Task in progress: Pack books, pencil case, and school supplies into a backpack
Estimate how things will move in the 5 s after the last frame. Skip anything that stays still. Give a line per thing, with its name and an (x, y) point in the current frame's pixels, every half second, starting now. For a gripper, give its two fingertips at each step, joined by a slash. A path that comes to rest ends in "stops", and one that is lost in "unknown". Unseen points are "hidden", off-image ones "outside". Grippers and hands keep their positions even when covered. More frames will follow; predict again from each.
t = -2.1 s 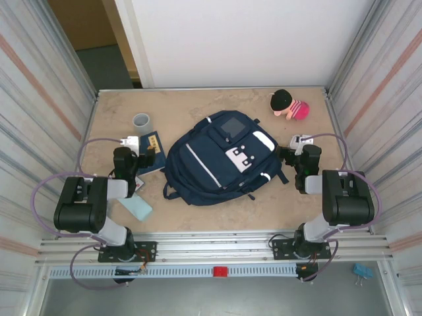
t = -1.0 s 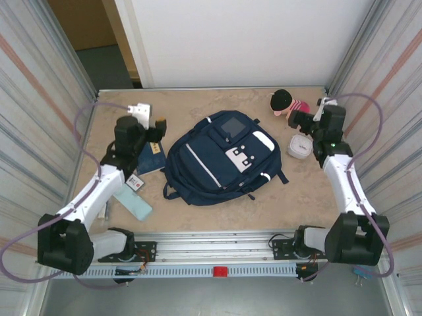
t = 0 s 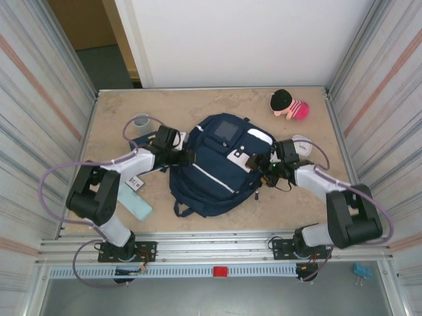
navy blue backpack: (220, 165) (220, 161) (220, 160) (220, 160) (220, 159) (214, 156) (209, 155) (208, 155) (211, 154) (216, 151) (219, 151)
robot's left gripper: (188, 157)/(194, 158) (188, 150)/(199, 155) (226, 165)/(228, 181) (232, 169)/(232, 188) (232, 176)/(232, 179) (218, 153)/(218, 154) (205, 144)/(205, 145) (204, 144)/(205, 145) (209, 139)/(210, 140) (225, 138)/(225, 139) (224, 142)/(224, 142)
robot's right gripper: (248, 165)/(259, 177) (259, 134)/(271, 145) (264, 152)/(276, 161) (264, 156)/(277, 165) (264, 157)/(277, 166) (263, 162)/(277, 161) (257, 159)/(267, 156) (251, 155)/(255, 153) (253, 158)/(254, 157) (238, 171)/(240, 171) (252, 152)/(261, 164)

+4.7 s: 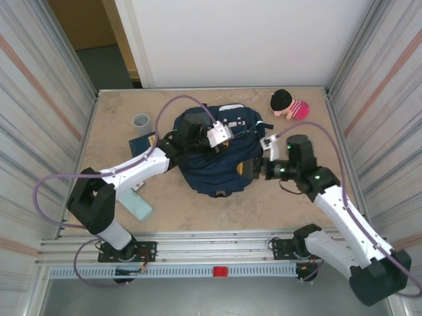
robot's left gripper: (226, 139)/(227, 140) (224, 143)/(224, 143) (224, 146)/(224, 147) (221, 142)/(224, 149) (216, 159)/(226, 167) (220, 171)/(231, 175) (222, 172)/(233, 175) (216, 177)/(228, 179) (216, 179)/(227, 180) (219, 176)/(230, 177) (222, 174)/(226, 174)
robot's right gripper: (239, 167)/(250, 166) (246, 150)/(254, 164) (242, 150)/(250, 165) (243, 151)/(244, 155) (242, 151)/(243, 153) (238, 151)/(239, 153) (237, 150)/(238, 152) (237, 149)/(238, 151) (237, 148)/(238, 150) (236, 149)/(237, 151) (234, 150)/(235, 152)

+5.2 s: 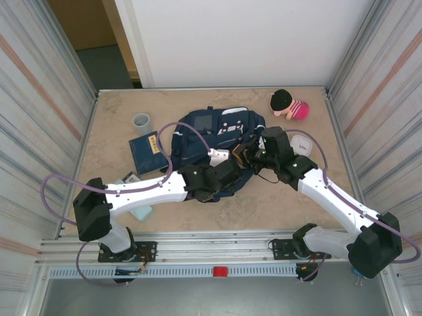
robot's left gripper: (224, 174)/(225, 174) (223, 173)/(223, 173) (226, 174)/(228, 175) (227, 174)/(229, 175) (227, 175)/(228, 175) (227, 179)/(230, 180) (228, 178)/(228, 178) (228, 181)/(229, 181) (232, 182)/(232, 182) (229, 178)/(232, 178) (227, 179)/(227, 179)
robot's right gripper: (234, 151)/(235, 153) (239, 150)/(240, 151) (236, 149)/(237, 150) (234, 148)/(235, 149) (234, 150)/(235, 151) (235, 156)/(236, 156) (235, 156)/(236, 156) (236, 156)/(244, 162) (237, 161)/(243, 169) (239, 161)/(240, 162) (243, 161)/(244, 161)

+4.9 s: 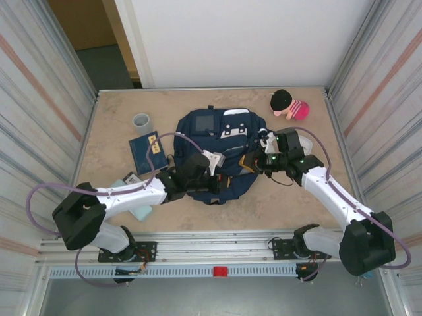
navy blue backpack: (219, 153) (223, 153) (227, 152) (229, 151) stops
robot's left gripper: (228, 179)/(228, 179) (218, 181)/(218, 181) (211, 178)/(211, 178) (222, 182)/(222, 182) (225, 184)/(225, 184) (225, 186)/(225, 187) (225, 186)/(225, 187) (218, 184)/(222, 187) (222, 193)/(232, 197) (228, 191)/(229, 191) (225, 193)/(225, 193)
robot's right gripper: (242, 162)/(242, 163) (245, 159)/(246, 160) (249, 149)/(258, 158) (246, 169)/(255, 182) (238, 171)/(248, 183) (239, 167)/(251, 160) (237, 176)/(243, 163) (242, 166)/(242, 166) (241, 166)/(241, 165) (242, 165)/(242, 165) (240, 168)/(244, 158)

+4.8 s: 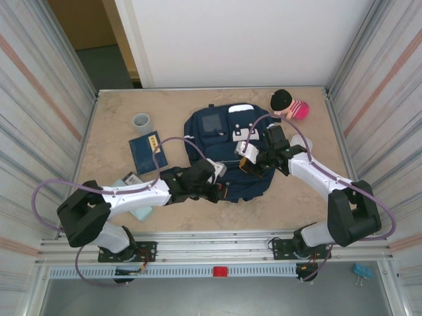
robot's left gripper: (225, 190)/(225, 190) (226, 193)/(226, 193) (224, 192)/(224, 192) (220, 187)/(225, 193) (219, 185)/(221, 187) (221, 183)/(226, 189) (226, 187)/(227, 189) (222, 189)/(226, 193) (221, 182)/(227, 190) (224, 182)/(225, 184) (220, 179)/(227, 189)
robot's right gripper: (242, 165)/(242, 164) (237, 185)/(240, 172) (236, 187)/(238, 180) (234, 183)/(235, 182) (234, 183)/(234, 182) (235, 183)/(235, 183) (238, 183)/(238, 183) (238, 185)/(238, 184) (235, 182)/(235, 182) stops

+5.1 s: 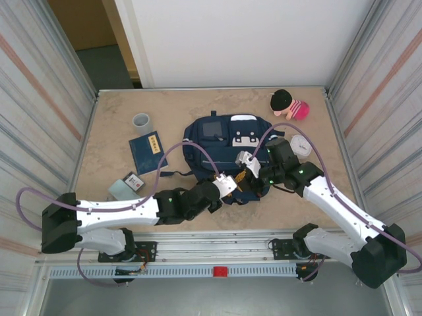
navy blue backpack: (229, 157) (229, 157) (229, 158) (233, 163) (236, 166) (239, 165) (240, 163) (239, 162) (236, 162) stops
robot's left gripper: (220, 177)/(227, 187) (218, 171)/(225, 181) (219, 177)/(220, 178) (209, 186)/(210, 187) (222, 195)/(222, 195) (217, 190)/(217, 190) (190, 166)/(194, 167) (169, 150)/(186, 151) (148, 160)/(167, 154) (141, 152)/(159, 145) (158, 152)/(175, 147)
robot's right gripper: (234, 183)/(234, 183) (233, 181)/(233, 181) (233, 183)/(233, 182) (244, 186)/(246, 181) (231, 200)/(235, 182) (232, 196)/(232, 195) (243, 187)/(243, 186) (231, 190)/(231, 189) (211, 179)/(212, 163) (196, 159)/(205, 154) (197, 159)/(207, 155)

